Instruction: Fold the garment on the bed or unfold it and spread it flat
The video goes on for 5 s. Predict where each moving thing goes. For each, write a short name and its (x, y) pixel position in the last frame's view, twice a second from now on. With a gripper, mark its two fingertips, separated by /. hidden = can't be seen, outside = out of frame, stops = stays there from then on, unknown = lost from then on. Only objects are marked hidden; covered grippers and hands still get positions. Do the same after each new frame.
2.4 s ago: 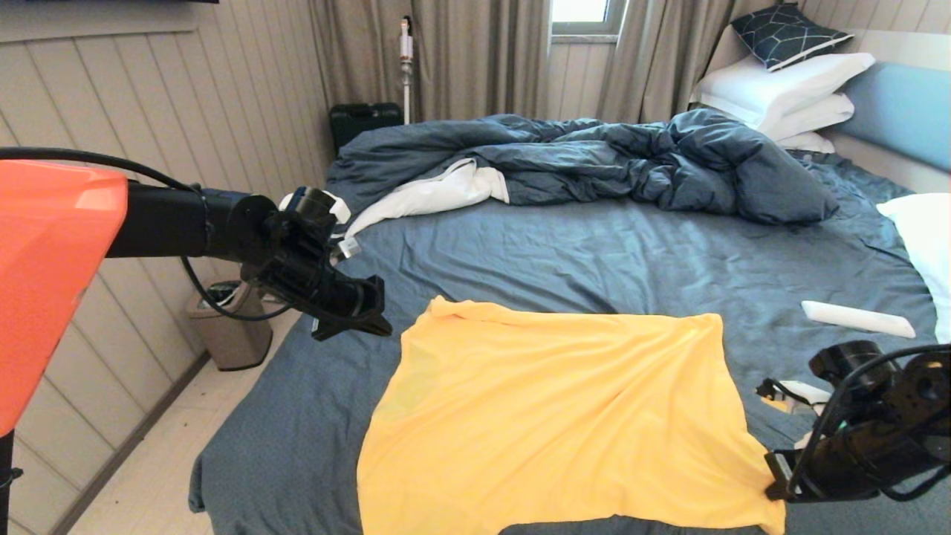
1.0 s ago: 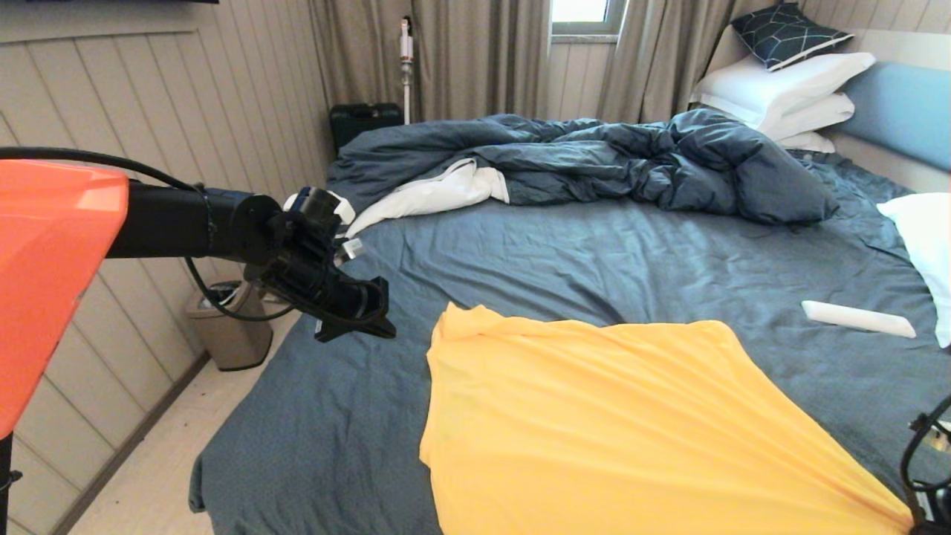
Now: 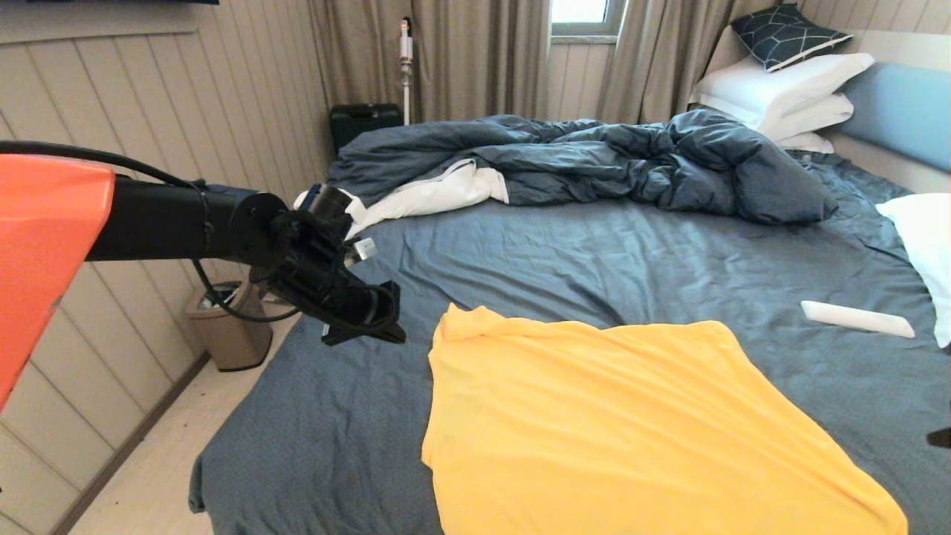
robot's left gripper: (398, 341)/(399, 341) (405, 324)/(406, 324) (434, 301)/(467, 300) (462, 296)/(503, 305) (451, 310)/(498, 321) (460, 320)/(509, 333) (460, 320)/(509, 334) (479, 327)/(495, 331) (490, 313)/(492, 313) (483, 305)/(484, 306) (477, 303)/(478, 304)
robot's right gripper: (919, 443)/(936, 446) (779, 345)/(781, 345) (733, 325)/(735, 326) (753, 340)/(754, 341) (762, 353)/(764, 353) (764, 358)/(766, 359) (764, 362)/(766, 363) (766, 363)/(767, 364) (768, 365)/(770, 366) (764, 370)/(765, 371) (758, 372)/(760, 372)

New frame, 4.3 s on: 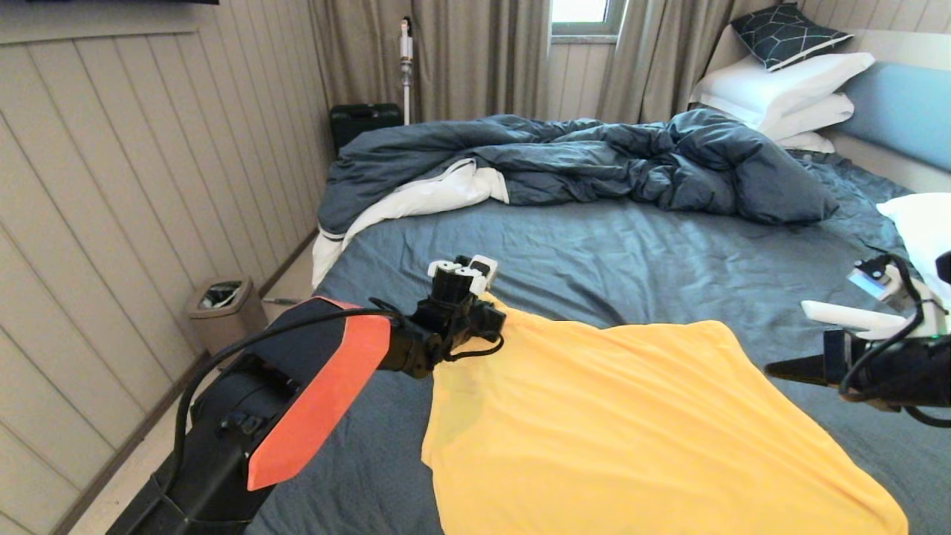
robot's left gripper: (487, 304)/(488, 305) (480, 306)/(480, 307) (470, 288)/(471, 288) (469, 292)/(470, 293) (469, 292)/(470, 292) (470, 290)/(471, 291) (467, 296)/(469, 298) (453, 272)/(480, 290) (388, 243)/(432, 256) (324, 310)/(356, 316) (285, 394)/(286, 394)
robot's right gripper: (764, 370)/(766, 370) (761, 373)/(762, 373) (752, 372)/(754, 373) (748, 375)/(750, 376) (746, 377)/(748, 377) (746, 376)/(748, 376) (744, 376)/(746, 377) (745, 377)/(747, 378) (739, 363)/(740, 364) (674, 309)/(676, 310) (543, 290)/(545, 290)

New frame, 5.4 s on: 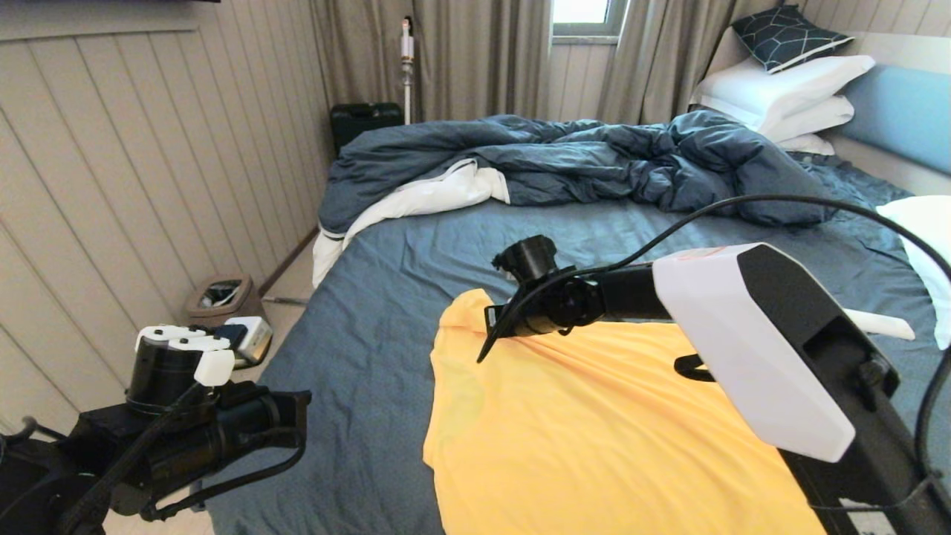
robot's left gripper: (303, 399)/(305, 399) (313, 410)/(315, 410) (325, 404)/(327, 404) (334, 412)/(335, 412) (335, 413)/(337, 414) (307, 377)/(308, 377) (100, 361)/(102, 361) outside outside outside outside
robot's right gripper: (501, 324)/(502, 324) (504, 324)/(506, 324) (528, 314)/(529, 314) (541, 306)/(542, 306) (541, 281)/(542, 281) (579, 235)/(581, 235) (793, 219)/(796, 219) outside outside outside outside

